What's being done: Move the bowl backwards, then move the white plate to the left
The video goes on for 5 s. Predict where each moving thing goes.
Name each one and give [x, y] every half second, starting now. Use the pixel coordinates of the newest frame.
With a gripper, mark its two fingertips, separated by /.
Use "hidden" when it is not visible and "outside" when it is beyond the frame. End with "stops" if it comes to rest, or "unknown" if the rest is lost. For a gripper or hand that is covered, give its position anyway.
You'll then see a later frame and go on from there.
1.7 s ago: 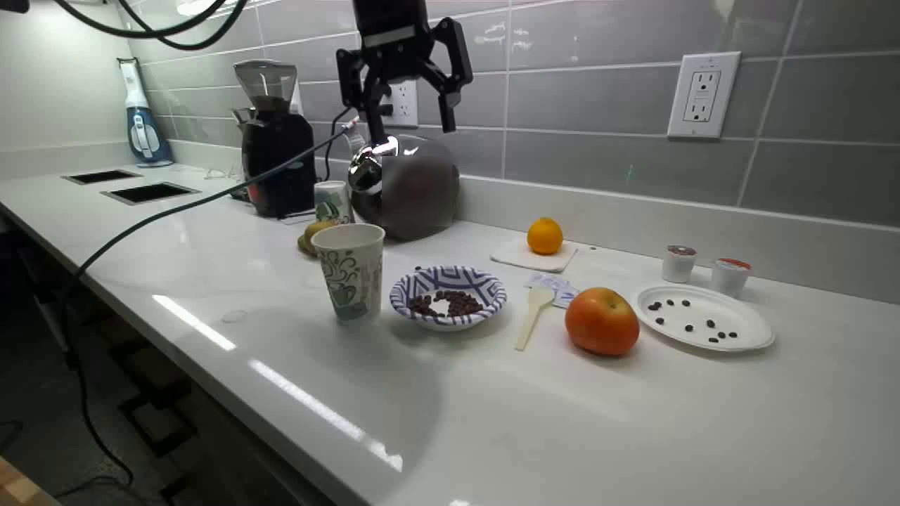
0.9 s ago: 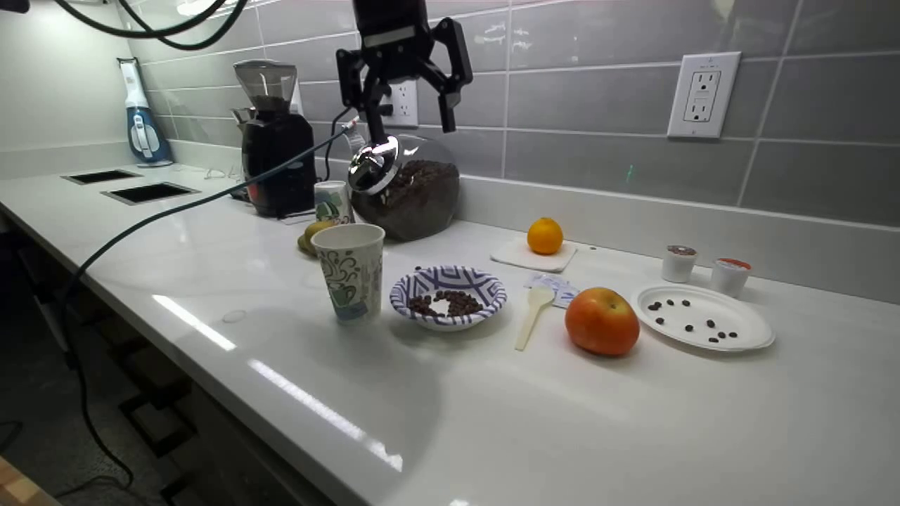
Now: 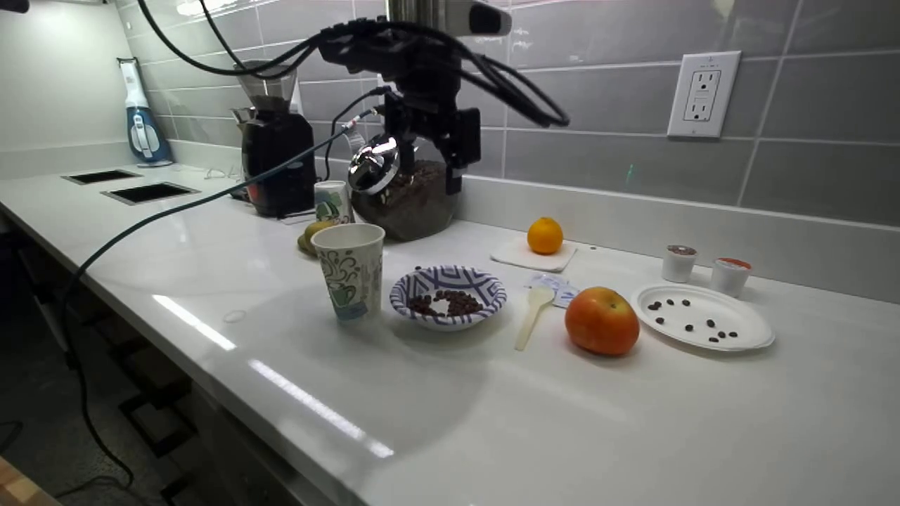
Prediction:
blue and white patterned bowl: [449, 298] [449, 298] [449, 298] [449, 298] [449, 298] [449, 298] [451, 296] [461, 290] [472, 280] [477, 271] [480, 263]
gripper: [452, 195]/[411, 176] [441, 240]/[411, 218] [431, 254]/[404, 233] [437, 258]/[410, 236] [440, 271]/[416, 247] [451, 282]/[428, 259] [454, 287]/[440, 273] [454, 284]/[447, 278] [459, 271]/[458, 270] [463, 263]/[461, 263] [458, 258]/[456, 258]

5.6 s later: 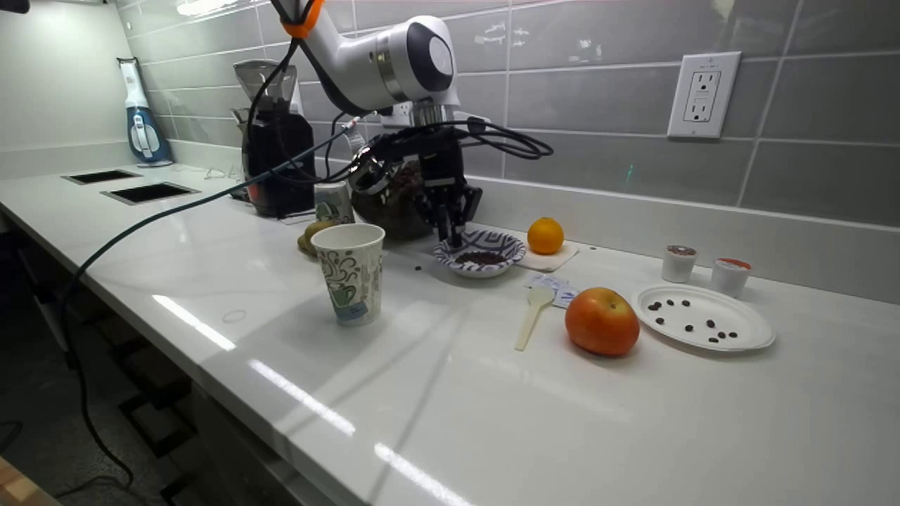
gripper: [459, 246]/[447, 247] [456, 219]/[423, 221] [461, 206]/[421, 203] [521, 202]/[474, 198] [534, 202]/[485, 196] [693, 222]/[608, 220] [755, 209]/[662, 227] [736, 222]/[655, 234] [718, 241]/[646, 248] [697, 264]/[633, 266] [688, 284]/[626, 286]

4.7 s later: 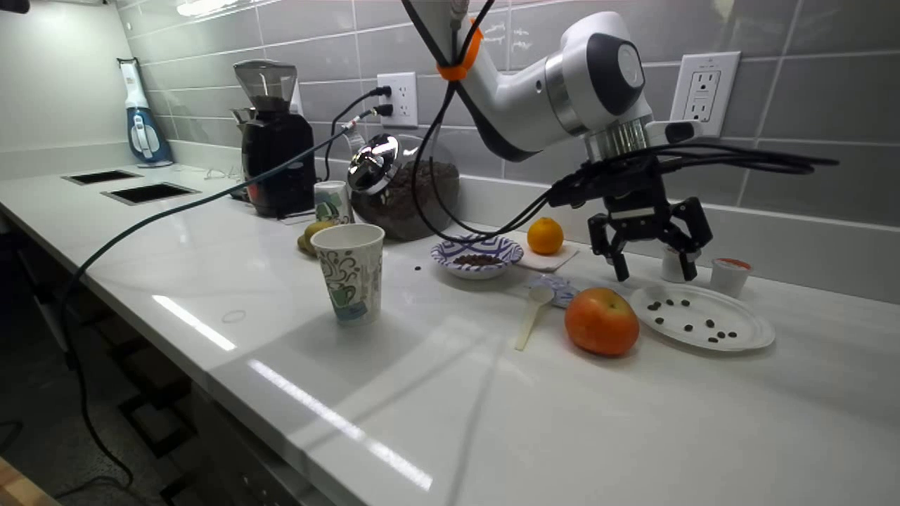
white paper plate: [702, 318] [702, 318] [702, 318] [702, 318] [707, 320] [715, 324] [724, 327] [733, 330] [739, 330] [745, 330] [746, 324]
gripper: [690, 276]/[628, 278] [689, 282]/[627, 286] [696, 284]/[633, 290] [706, 294]/[641, 300] [705, 299]/[652, 305] [705, 297]/[655, 303] [699, 297]/[664, 301] [694, 298]/[669, 301] [687, 302]/[677, 303] [687, 302]/[686, 302] [690, 296]/[689, 296]

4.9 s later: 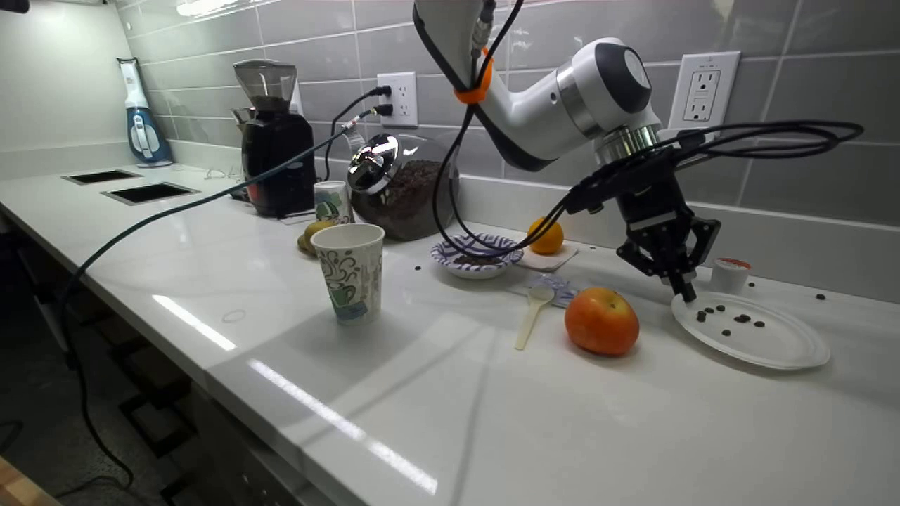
white paper plate: [750, 330] [723, 284] [681, 245] [648, 237] [581, 235] [495, 231] [470, 232] [462, 245] [472, 265] [473, 279] [466, 276]
gripper: [690, 299]/[688, 299] [674, 251]/[672, 252] [636, 217]/[635, 218] [625, 212]/[624, 212] [553, 211]/[552, 211] [483, 208]/[482, 209] [466, 211]/[466, 212] [456, 223]/[456, 223] [472, 242]/[472, 243] [466, 254]/[466, 254] [461, 248]/[461, 248]

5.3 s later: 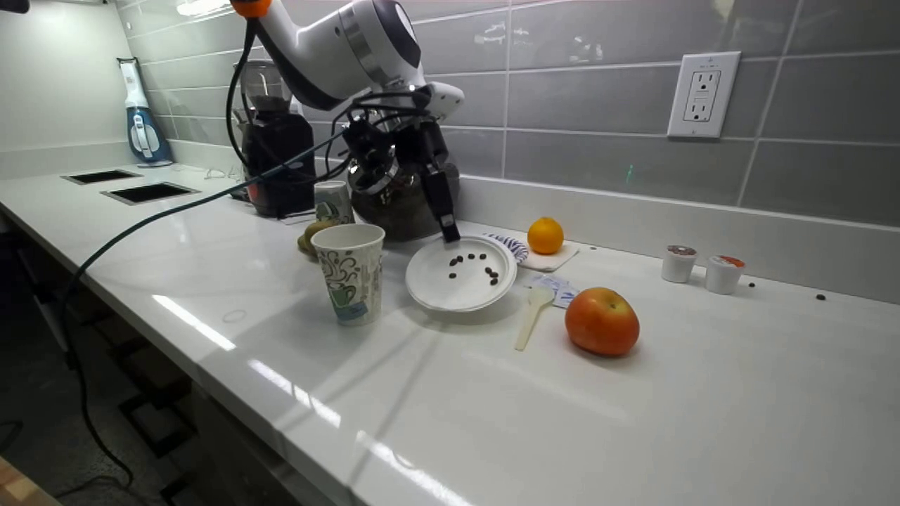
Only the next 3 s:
white paper plate: [461, 274] [449, 286] [438, 298] [430, 307] [430, 314] stops
gripper: [455, 240]/[455, 240] [442, 255]/[442, 255] [433, 259]/[432, 259] [427, 268]/[427, 268] [427, 266]/[427, 268] [449, 220]/[445, 230] [443, 150]/[428, 170]

